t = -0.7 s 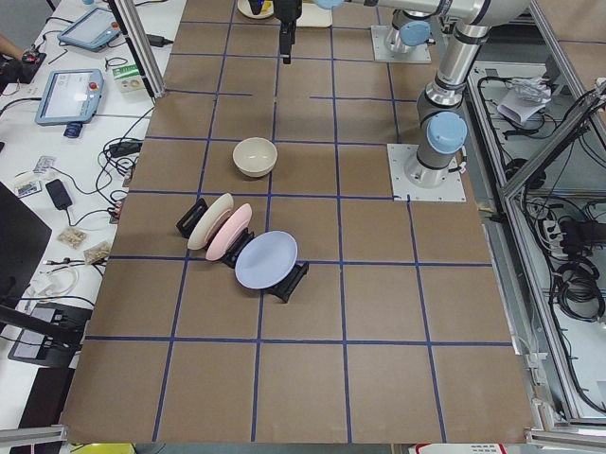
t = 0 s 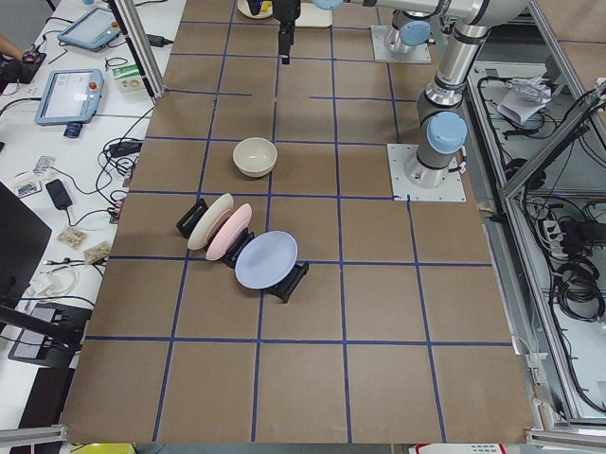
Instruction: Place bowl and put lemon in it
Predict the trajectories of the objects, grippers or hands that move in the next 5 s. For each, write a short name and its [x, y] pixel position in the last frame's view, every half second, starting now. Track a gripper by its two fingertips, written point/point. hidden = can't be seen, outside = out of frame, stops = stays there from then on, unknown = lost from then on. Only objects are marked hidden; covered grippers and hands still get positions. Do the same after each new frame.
cream bowl: [255, 157] [255, 157] [255, 157] [255, 157] [255, 157] [256, 151] [259, 129] [262, 107] [266, 90] [268, 88] [270, 87]
right gripper: [285, 64]/[285, 58] [261, 128]/[260, 120] [251, 165]/[250, 155] [250, 185]/[250, 173] [252, 185]/[252, 177] [255, 177]/[255, 172] [258, 152]/[258, 147] [262, 127]/[262, 122] [264, 107]/[264, 102] stops

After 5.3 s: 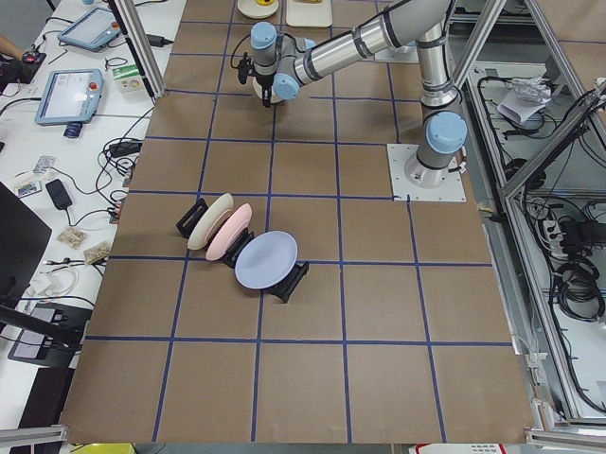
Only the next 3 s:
yellow lemon: [264, 0] [262, 24] [259, 48] [264, 70] [269, 82] [271, 86] [273, 87]
right gripper: [267, 107]/[267, 100] [269, 101]/[269, 95] [271, 96]/[271, 89] [277, 83]/[277, 77] [281, 77]/[281, 70] stops
left gripper: outside outside [260, 57]/[258, 45] [266, 74]/[263, 63] [270, 87]/[267, 75] [270, 86]/[267, 74] [266, 77]/[264, 66]

